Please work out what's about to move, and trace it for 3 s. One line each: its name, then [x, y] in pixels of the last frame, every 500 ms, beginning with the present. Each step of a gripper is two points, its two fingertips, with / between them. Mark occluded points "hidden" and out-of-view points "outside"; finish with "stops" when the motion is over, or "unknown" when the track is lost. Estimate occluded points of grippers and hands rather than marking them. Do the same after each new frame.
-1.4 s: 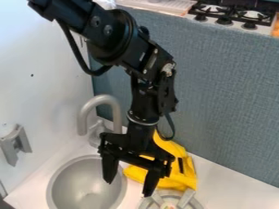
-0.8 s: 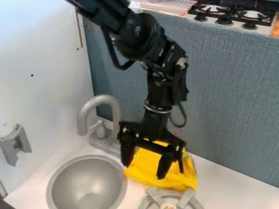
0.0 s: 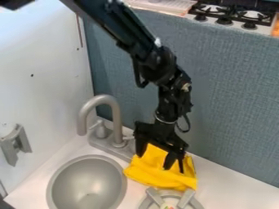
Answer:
yellow cloth: [161, 164] [161, 164] [161, 165] [176, 170] [201, 178] [222, 185] [226, 187]
black robot gripper: [139, 157]/[166, 169] [143, 163]/[169, 173] [147, 169]/[173, 178] [165, 177]/[190, 186] [192, 186]/[216, 196] [214, 190]/[238, 203] [219, 174]/[244, 190]

